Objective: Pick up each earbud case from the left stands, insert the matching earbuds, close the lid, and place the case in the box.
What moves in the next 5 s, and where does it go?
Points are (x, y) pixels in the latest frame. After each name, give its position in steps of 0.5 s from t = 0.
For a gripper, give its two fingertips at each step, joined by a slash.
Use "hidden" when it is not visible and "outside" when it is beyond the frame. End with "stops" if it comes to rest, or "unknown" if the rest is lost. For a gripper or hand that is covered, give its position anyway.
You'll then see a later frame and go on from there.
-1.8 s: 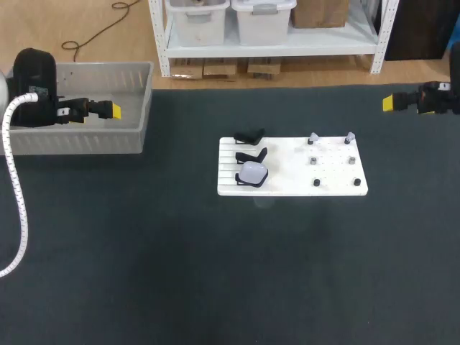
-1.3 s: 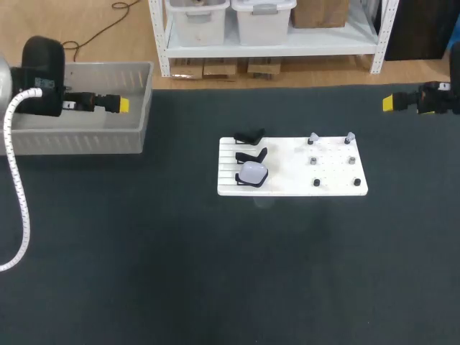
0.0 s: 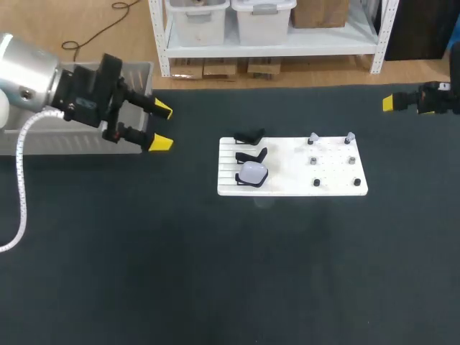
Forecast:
robot's left gripper: (170, 115)/(170, 143) (185, 138)/(184, 167) (208, 150)/(205, 182) (226, 154)/(223, 182) (234, 156)/(230, 185) (242, 159)/(239, 185) (247, 161)/(245, 183) (249, 162)/(247, 185) (250, 162)/(249, 184) (251, 166)/(250, 181) (252, 170)/(251, 179)

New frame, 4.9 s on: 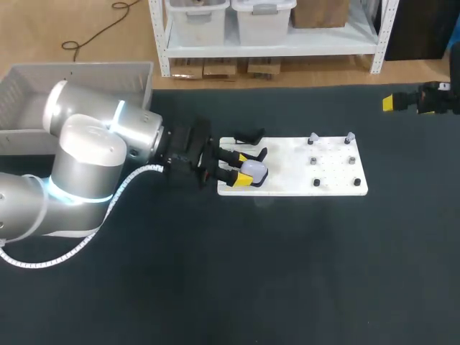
lavender earbud case: (254, 171) (250, 160) (249, 136) (250, 135) (251, 135) (252, 135) (254, 137) stops
robot's left gripper: (252, 168)/(251, 180) (249, 161)/(248, 169) (250, 137)/(249, 145) (248, 133)/(247, 142) (249, 133)/(248, 142) (254, 135)/(253, 144) (255, 137)/(254, 145) stops
robot's right gripper: (386, 107)/(418, 109) (386, 107)/(418, 109) (386, 107)/(418, 109) (386, 107)/(418, 109) (386, 107)/(418, 109) (375, 110)/(407, 109) (354, 123)/(384, 113) (321, 143)/(352, 132) (288, 152)/(322, 143) (261, 153)/(295, 143) (256, 150)/(291, 142)

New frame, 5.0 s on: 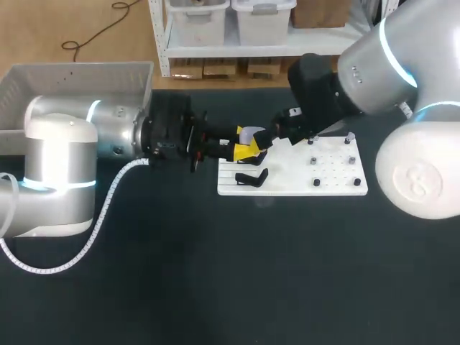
robot's right gripper: (256, 150)/(291, 142) (256, 149)/(291, 141) (257, 144)/(292, 137) (263, 110)/(299, 101) (314, 102)/(349, 79) (334, 124)/(372, 100) (343, 140)/(378, 116) (341, 142)/(375, 121) (341, 142)/(375, 121) (347, 144)/(379, 122) (346, 149)/(374, 124)

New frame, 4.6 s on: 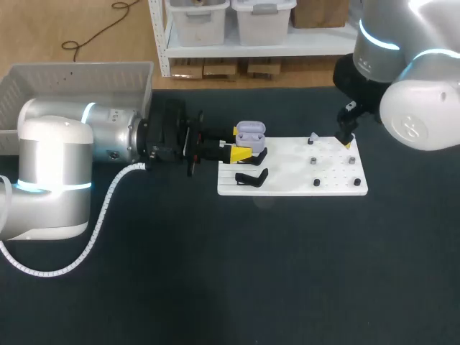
lavender earbud: (350, 137) (350, 137) (350, 137) (350, 137) (350, 137) (351, 137) (356, 134) (360, 128) (349, 123) (338, 118) (328, 115)
robot's right gripper: (347, 145)/(378, 122) (346, 150)/(374, 125) (348, 141)/(373, 126) (348, 139)/(364, 129) (348, 141)/(361, 133) (350, 141)/(358, 136) (353, 138)/(359, 134) (362, 129)/(369, 126) (355, 120)/(363, 117) (357, 124)/(365, 121) (321, 120)/(330, 120)

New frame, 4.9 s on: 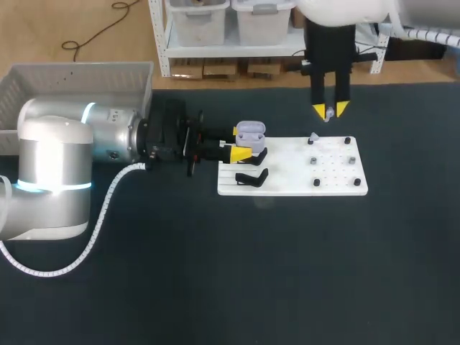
lavender earbud: (329, 114) (325, 119) (321, 124) (291, 121) (270, 127) (262, 126) (253, 125) (250, 127) (247, 129) (247, 131) (250, 133)
robot's right gripper: (327, 117)/(336, 116) (319, 126)/(328, 125) (318, 126)/(328, 126) (289, 123)/(299, 124) (268, 128)/(277, 129) (265, 125)/(274, 125) (253, 126)/(260, 128) (251, 129)/(258, 132) (247, 129)/(254, 132) (248, 130)/(255, 133) (251, 132)/(257, 135)

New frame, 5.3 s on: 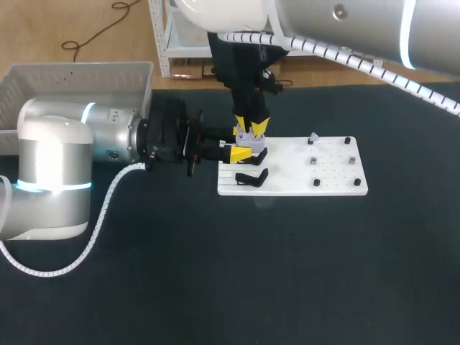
robot's right gripper: (252, 133)/(258, 136) (253, 135)/(260, 138) (240, 128)/(266, 139) (256, 107)/(307, 117) (294, 94)/(344, 102) (307, 112)/(347, 116) (307, 121)/(349, 129) (309, 121)/(351, 130) (306, 121)/(348, 130) (306, 129)/(348, 131) (304, 135)/(342, 140)

